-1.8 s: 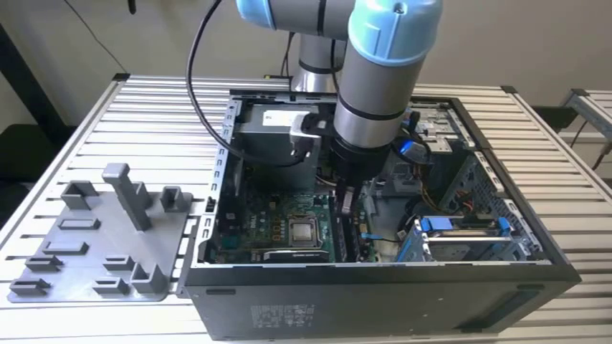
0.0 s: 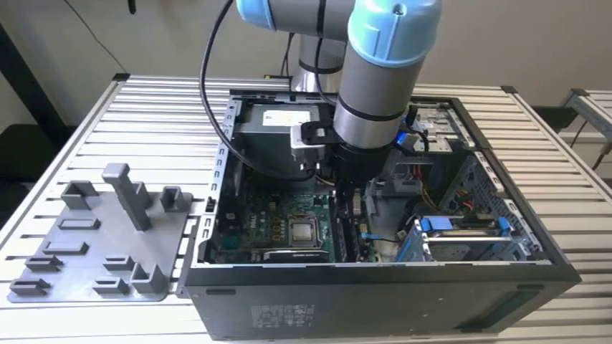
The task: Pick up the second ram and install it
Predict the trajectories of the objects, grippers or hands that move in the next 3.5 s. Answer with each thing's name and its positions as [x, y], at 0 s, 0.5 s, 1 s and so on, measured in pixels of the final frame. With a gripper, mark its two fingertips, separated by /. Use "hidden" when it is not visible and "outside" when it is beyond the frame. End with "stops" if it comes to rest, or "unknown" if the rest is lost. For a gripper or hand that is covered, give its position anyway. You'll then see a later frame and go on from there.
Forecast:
gripper: [342, 214]/[342, 214] [342, 219]/[343, 219] [343, 223]/[343, 223] [343, 224]/[343, 224] [342, 225]/[342, 225] [342, 227]/[342, 228] [343, 221]/[343, 221] [345, 215]/[345, 215]

